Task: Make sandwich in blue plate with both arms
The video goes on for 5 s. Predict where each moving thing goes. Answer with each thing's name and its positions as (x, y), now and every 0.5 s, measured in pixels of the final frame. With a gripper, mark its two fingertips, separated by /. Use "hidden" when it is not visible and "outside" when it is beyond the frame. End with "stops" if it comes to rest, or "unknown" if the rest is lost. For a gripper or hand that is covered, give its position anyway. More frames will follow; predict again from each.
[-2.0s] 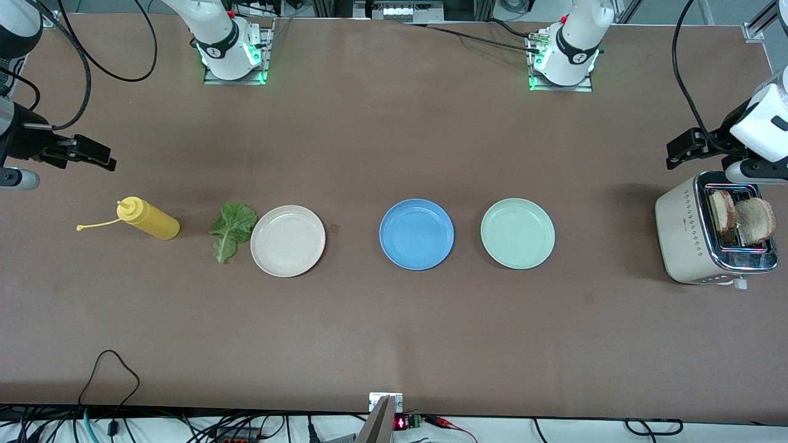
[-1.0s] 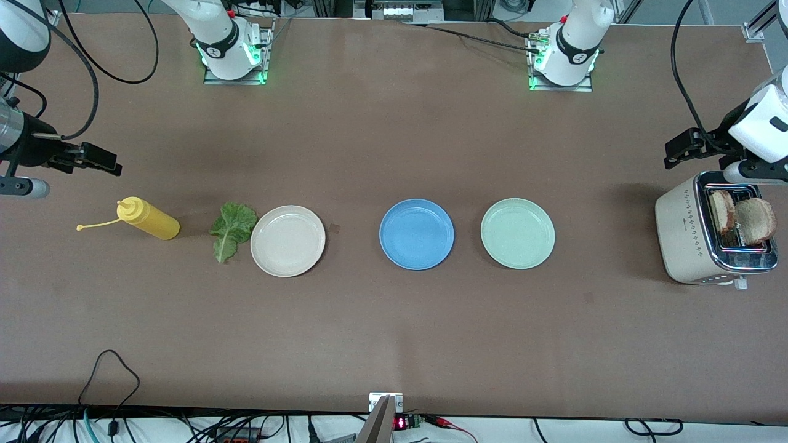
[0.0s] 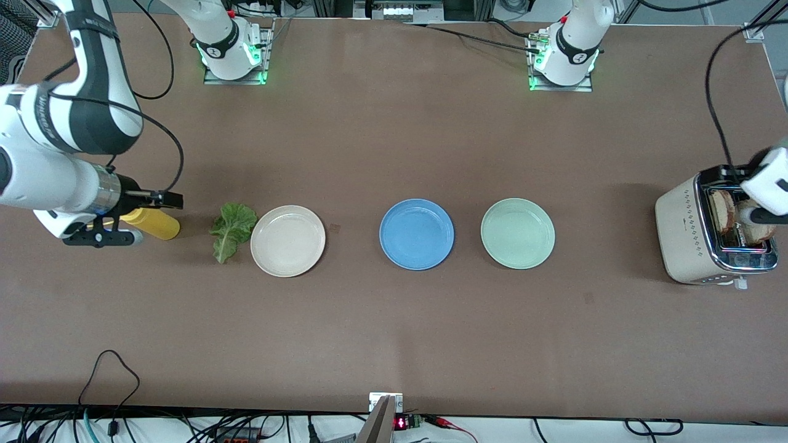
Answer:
slice of bread: (719, 213) (719, 213) (719, 213) (721, 212) (719, 197) (647, 195) (572, 205) (497, 218) (434, 230) (415, 230) (410, 227)
robot's left gripper: (707, 183)/(760, 182) (717, 207)/(758, 207) (712, 207)/(734, 207) (728, 205)/(731, 206) (736, 182)/(740, 182) (663, 181)/(666, 181) (567, 185)/(569, 185) (499, 198)/(501, 198) (445, 224)/(447, 224) (428, 222)/(429, 223) (422, 220)/(424, 221)
robot's right gripper: (139, 205)/(179, 205) (173, 230)/(209, 233) (190, 237)/(223, 240) (199, 241)/(231, 244) (202, 240)/(233, 243) (202, 240)/(234, 242) (202, 239)/(234, 242) (202, 240)/(233, 243) (203, 240)/(235, 243) stops

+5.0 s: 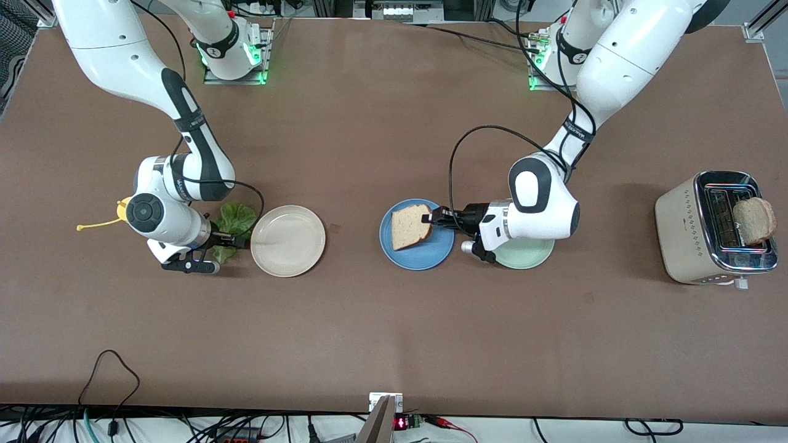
green lettuce leaf: (233, 229) (234, 226) (233, 224) (233, 221) (301, 213) (371, 222) (412, 229) (427, 231) stops
robot's left gripper: (422, 220)/(424, 221) (429, 219)/(443, 230) (490, 208)/(510, 229) (567, 197)/(595, 221) (642, 165)/(689, 186) (671, 177)/(722, 189) (657, 156)/(708, 168) stops
robot's right gripper: (208, 243)/(237, 245) (216, 244)/(231, 246) (221, 244)/(223, 245) (216, 242)/(217, 242) (278, 230)/(279, 231) (346, 230)/(347, 231) (389, 236)/(390, 238) (402, 236)/(406, 242) (376, 230)/(393, 254) (297, 218)/(323, 242) (191, 190)/(228, 203)

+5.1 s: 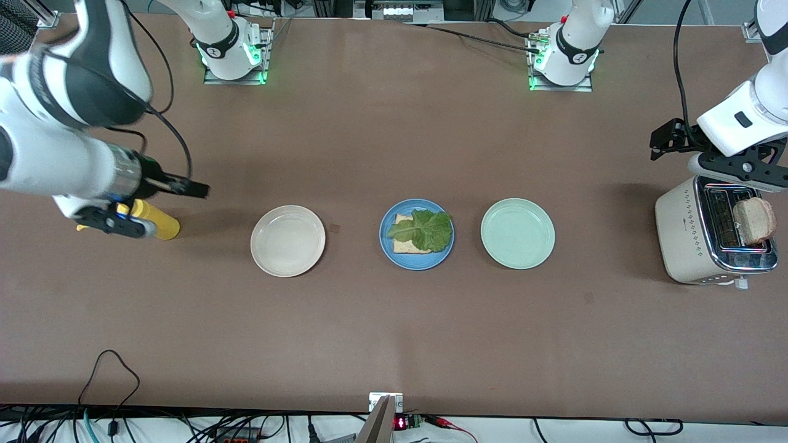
yellow mustard bottle: (149, 219) (149, 219) (149, 219) (149, 219) (149, 219) (149, 219) (149, 219) (150, 221) (154, 230) (156, 239) (205, 239)
robot's right gripper: (161, 179)/(201, 188) (53, 145)/(95, 140) outside/(36, 144) (35, 200)/(61, 172) (91, 226)/(110, 196) (125, 237)/(140, 207) (147, 237)/(158, 207) (160, 239)/(168, 214) (171, 245)/(177, 226) (170, 257)/(175, 238) (202, 262)/(207, 242)

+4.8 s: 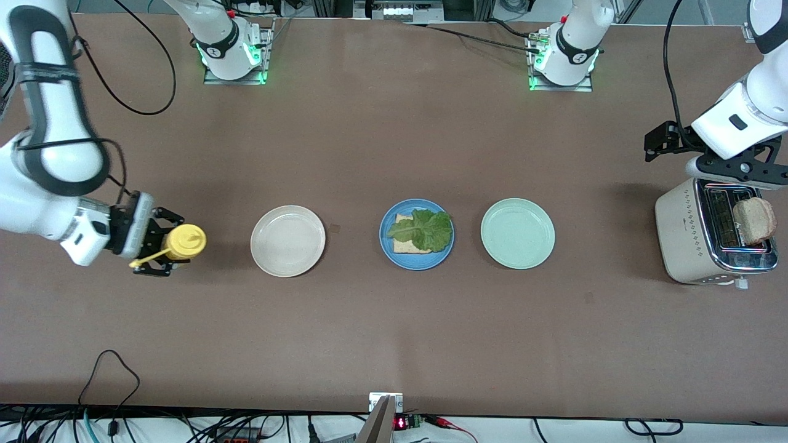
yellow mustard bottle: (182, 241) (255, 234) (313, 216) (323, 224) (331, 234) (287, 231) (209, 220) (148, 211) (134, 207) (154, 207) (158, 209)
slice of bread: (752, 220) (752, 220) (752, 220) (752, 220) (752, 220) (752, 220) (752, 220) (752, 220) (752, 220) (752, 219) (750, 185)
robot's left gripper: (649, 157)/(699, 165) (648, 157)/(699, 165) (648, 157)/(699, 165) (648, 157)/(699, 164) (648, 157)/(699, 164) (659, 157)/(708, 162) (727, 171)/(776, 171) (762, 206)/outside (751, 212)/(777, 216) (761, 213)/(766, 214) (779, 173)/(784, 174)
robot's right gripper: (190, 263)/(195, 243) (241, 252)/(246, 232) (303, 230)/(307, 213) (333, 236)/(336, 220) (334, 243)/(338, 227) (291, 253)/(298, 235) (217, 241)/(222, 221) (148, 226)/(149, 207) (149, 218)/(151, 201) (172, 219)/(174, 203) (176, 220)/(178, 204)

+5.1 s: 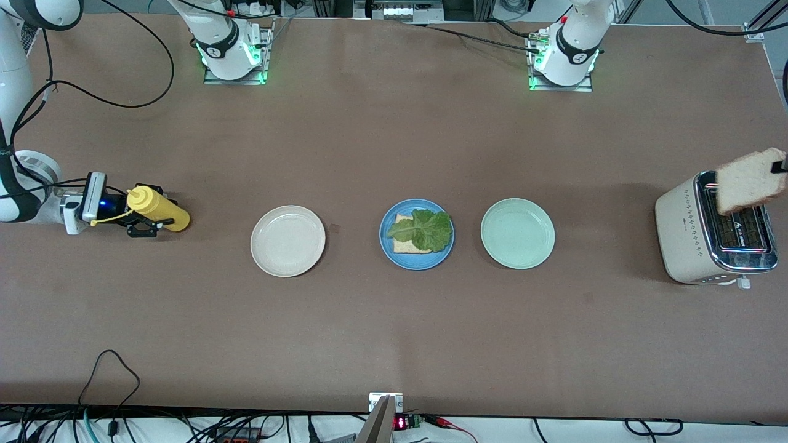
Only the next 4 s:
slice of bread: (750, 181) (631, 180) (494, 205) (436, 220) (421, 224) (421, 228) stops
robot's left gripper: (773, 168)/(779, 170) (643, 169)/(647, 171) (507, 201)/(509, 203) (448, 220)/(449, 221) (436, 214)/(438, 216) (443, 223)/(450, 232) (495, 209)/(511, 233) (559, 184)/(586, 210) (640, 158)/(684, 180)
robot's right gripper: (177, 220)/(179, 204) (164, 229)/(170, 198) (117, 234)/(129, 203) (43, 221)/(58, 183) (44, 209)/(62, 163) (67, 193)/(102, 155) (59, 181)/(106, 164) (65, 174)/(114, 165) (65, 174)/(113, 169)

